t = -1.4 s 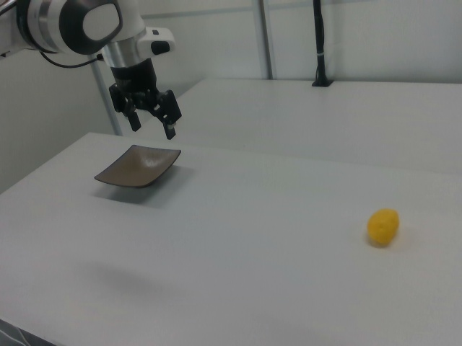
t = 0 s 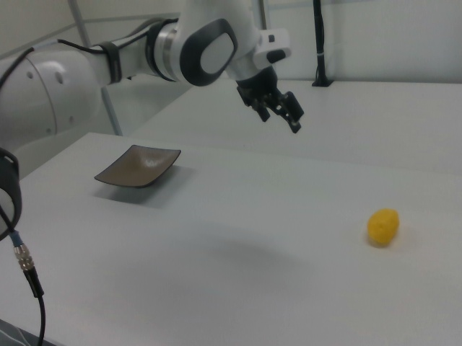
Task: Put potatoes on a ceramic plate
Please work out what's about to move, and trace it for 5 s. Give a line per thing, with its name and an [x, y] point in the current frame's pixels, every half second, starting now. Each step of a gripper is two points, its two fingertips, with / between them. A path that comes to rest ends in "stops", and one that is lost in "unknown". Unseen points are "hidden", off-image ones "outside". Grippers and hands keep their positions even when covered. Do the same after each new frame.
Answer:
yellow potato: [383, 226] [383, 226] [383, 226] [383, 226] [383, 226] [379, 216] [373, 202] [339, 175] [264, 127] [219, 127] [174, 126]
gripper: [297, 130]/[269, 120] [346, 160]/[318, 148] [377, 196]/[347, 183] [398, 214]/[365, 205] [401, 226]/[369, 216] [400, 234]/[372, 225] [398, 228]/[377, 222] [363, 178]/[342, 172] [277, 136]/[257, 131] [217, 125]/[199, 119] [176, 129]/[161, 123]

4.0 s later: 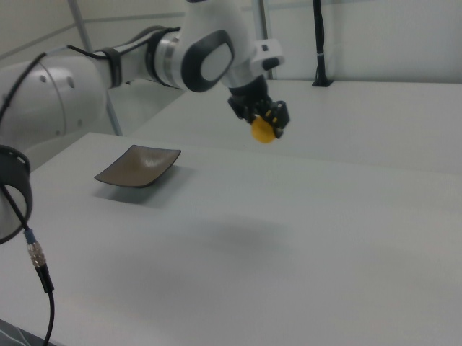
yellow potato: [265, 127] [220, 127] [175, 126] [150, 134] [139, 147] [141, 158] [141, 166] stops
gripper: [280, 136]/[260, 131] [219, 125]/[201, 119] [177, 128]/[161, 123] [160, 138]/[145, 134] [148, 154]/[133, 149] [150, 165]/[135, 160] [150, 164]/[128, 159] [148, 155]/[126, 150] [141, 142]/[119, 138] [129, 132]/[108, 128] [140, 138]/[118, 129]

